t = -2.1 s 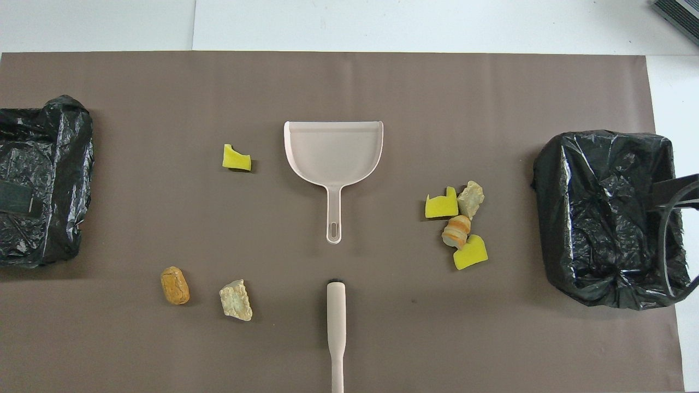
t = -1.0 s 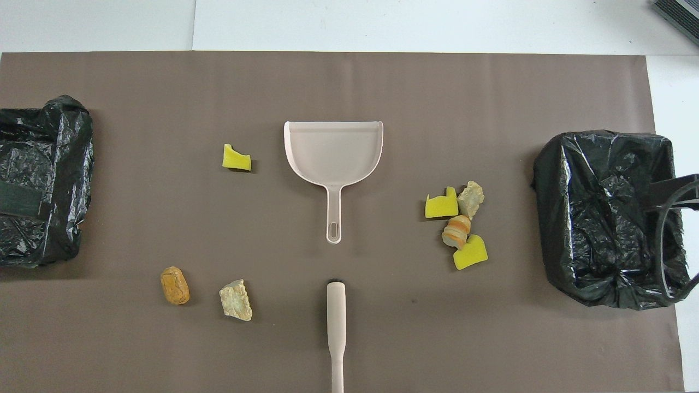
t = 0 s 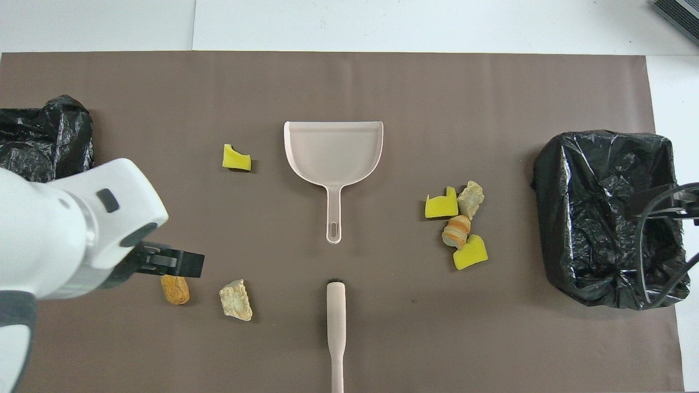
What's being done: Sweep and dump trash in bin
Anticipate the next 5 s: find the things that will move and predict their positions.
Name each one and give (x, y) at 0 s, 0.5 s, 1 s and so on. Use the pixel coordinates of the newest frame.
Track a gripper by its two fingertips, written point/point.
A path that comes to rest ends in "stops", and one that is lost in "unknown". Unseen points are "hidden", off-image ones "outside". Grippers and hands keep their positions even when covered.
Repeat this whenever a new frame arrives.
beige dustpan: (333, 166) (333, 166) (333, 166) (333, 166) (333, 166) (333, 166) (333, 166) (332, 166) (336, 164) (347, 161) (351, 230)
beige hand brush: (336, 341) (336, 341) (336, 341) (336, 341) (336, 341) (339, 344) (319, 351) (266, 355) (210, 346) (156, 336) (193, 332)
small brown bread roll: (175, 285) (175, 285) (175, 285) (175, 285) (175, 285) (175, 285) (175, 285) (175, 285) (175, 285) (175, 285) (191, 279)
robot's left gripper: (244, 281)/(186, 272) (311, 325)/(262, 313) (351, 373)/(306, 361) (360, 381)/(318, 372) (357, 384)/(318, 376) (347, 376)/(334, 374) (334, 380)/(322, 378) (272, 392)/outside (217, 361)/(204, 367) (173, 354)/(160, 362) (210, 351)/(198, 358)
robot's right gripper: (677, 212)/(613, 208) (613, 181)/(555, 173) (492, 155)/(446, 145) (416, 170)/(372, 162) (364, 190)/(322, 187) (352, 197)/(311, 200) (351, 204)/(312, 208) (341, 209)/(327, 210) (345, 204)/(331, 206) (398, 200)/(386, 210) (414, 252)/(408, 267)

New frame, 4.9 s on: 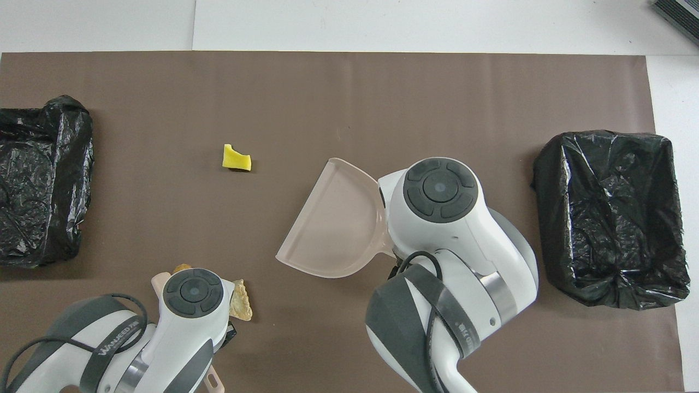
beige dustpan: (349, 227) (362, 258) (361, 263) (355, 269) (347, 275) stops
beige hand brush: (190, 334) (216, 313) (226, 301) (224, 290) (204, 293) (219, 303) (272, 288) (295, 301) (258, 304) (262, 307) (265, 310)
small brown bread roll: (187, 281) (226, 264) (237, 257) (255, 249) (268, 248) (272, 249) (303, 255) (359, 263) stops
pale croissant piece: (236, 300) hidden hidden (252, 297) (249, 295) (249, 295) hidden (255, 297) hidden hidden (288, 278)
robot's left gripper: (206, 352)/(193, 359) (238, 324)/(227, 331) (249, 304)/(237, 307) (234, 279)/(221, 279) (213, 315)/(200, 317) (238, 306)/(225, 307) (279, 312)/(268, 309) (304, 330)/(292, 326) (237, 333)/(223, 333) (233, 352)/(220, 356) (277, 330)/(266, 333)
robot's right gripper: (412, 247)/(406, 262) (428, 276)/(423, 291) (421, 281)/(417, 295) (413, 286)/(409, 300) (407, 290)/(402, 304) stops

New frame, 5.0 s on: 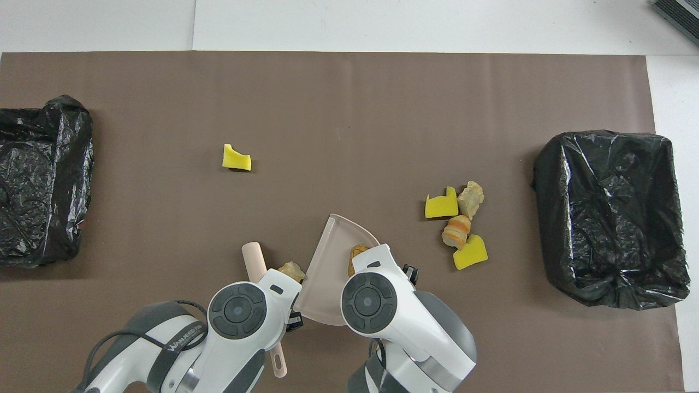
beige dustpan: (348, 276) (348, 276) (348, 276) (349, 276) (348, 272) (340, 265) stops
beige hand brush: (265, 310) (293, 310) (301, 310) (286, 293) (212, 200) (175, 146) (193, 167) (267, 248) (266, 269) (244, 274) (232, 277)
yellow-green sponge piece: (236, 158) (236, 158) (236, 158) (236, 158) (236, 158) (236, 158) (237, 159) (302, 228) (304, 244) (288, 244) (275, 243)
small brown bread roll: (359, 262) (359, 262) (359, 262) (360, 262) (359, 257) (351, 250) hidden hidden hidden hidden hidden
pale croissant piece: (288, 278) (321, 276) (334, 277) (331, 275) (327, 268) (319, 261) (316, 260) (320, 272) stops
robot's left gripper: (279, 329)/(268, 333) (306, 335)/(295, 332) (300, 329)/(288, 326) (244, 261)/(232, 259) (180, 185)/(168, 180) (178, 175)/(168, 169) (215, 222)/(206, 215) (266, 280)/(258, 273) (272, 306)/(262, 299) (244, 304)/(233, 298) (234, 302)/(221, 298)
robot's right gripper: (409, 293)/(404, 307) (409, 293)/(404, 307) (409, 293)/(404, 307) (410, 294)/(404, 307) (404, 289)/(397, 302) (392, 283)/(385, 296) (393, 295)/(385, 308) stops

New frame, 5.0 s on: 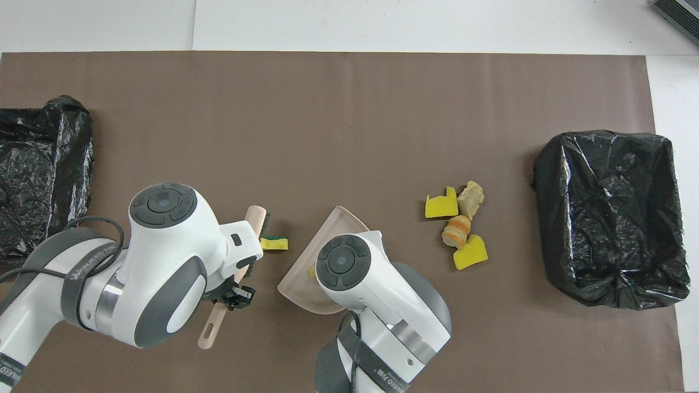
beige hand brush: (232, 277) (248, 279) (240, 268) (212, 250) (239, 272) (288, 312) hidden hidden (275, 374) (278, 367) (277, 364)
yellow-green sponge piece: (274, 242) hidden hidden (271, 241) (272, 241) hidden (307, 294) stops
robot's left gripper: (233, 302)/(221, 298) (258, 304)/(246, 300) (217, 274)/(204, 271) (233, 288)/(221, 285) (285, 320)/(274, 315) (282, 340)/(271, 335) (263, 382)/(250, 377) outside outside outside outside

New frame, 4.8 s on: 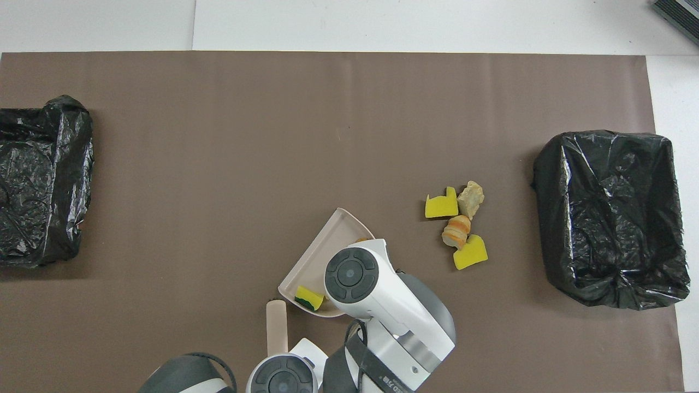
beige dustpan: (340, 273) (341, 268) (365, 261) (494, 228) (605, 222) (670, 219) (689, 218) (691, 220) (687, 212) (580, 192) (473, 172)
beige hand brush: (278, 365) (276, 363) (280, 358) (307, 341) (324, 334) (328, 338) stops
yellow-green sponge piece: (309, 298) (310, 293) (331, 288) (455, 255) (566, 251) (646, 254) (672, 259) (637, 258) stops
small brown bread roll: (358, 254) (361, 250) (389, 242) (516, 211) (621, 204) hidden (675, 194) (618, 181) stops
pale croissant piece: hidden hidden (375, 266) (491, 237) (598, 231) (667, 227) (660, 229) (606, 231) stops
robot's left gripper: outside outside (300, 388)/(287, 390) (325, 368)/(313, 370) (338, 367)/(325, 368) (339, 372)/(326, 373) (355, 365)/(315, 368) (307, 268)/(257, 267) (163, 213)/(101, 211) (68, 204)/(2, 203) (65, 187)/outside
robot's right gripper: (396, 301)/(387, 314) (399, 298)/(390, 311) (456, 290)/(446, 304) (593, 261)/(584, 275) outside outside outside outside outside (687, 231)/(667, 240) (499, 225)/(482, 226)

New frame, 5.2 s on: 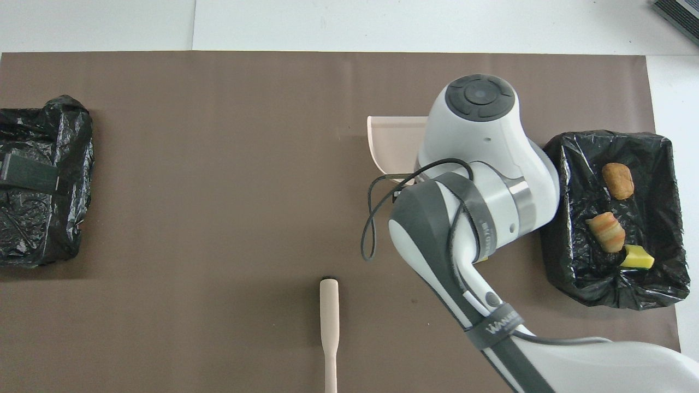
beige dustpan: (421, 162) (355, 150) (330, 160) (327, 159) (327, 159) (327, 159) (327, 159) (327, 159) (327, 159) (323, 154) (306, 143)
robot's left gripper: (60, 187)/outside (50, 186)/outside (51, 186)/outside (54, 187)/outside (90, 180)/(21, 173) (211, 146)/(157, 134) (301, 148)/(256, 138) (345, 192)/(306, 184) (338, 194)/(309, 187) (320, 185)/(307, 182) (271, 174)/(262, 164)
robot's right gripper: (436, 214)/(420, 214) (354, 198)/(340, 196) (332, 208)/(318, 207) (333, 205)/(311, 204) (357, 192)/(313, 188) (378, 264)/(328, 262) (370, 357)/(322, 355) (354, 380)/(309, 375) (351, 381)/(309, 376) (341, 381)/(321, 379) (340, 385)/(328, 384)

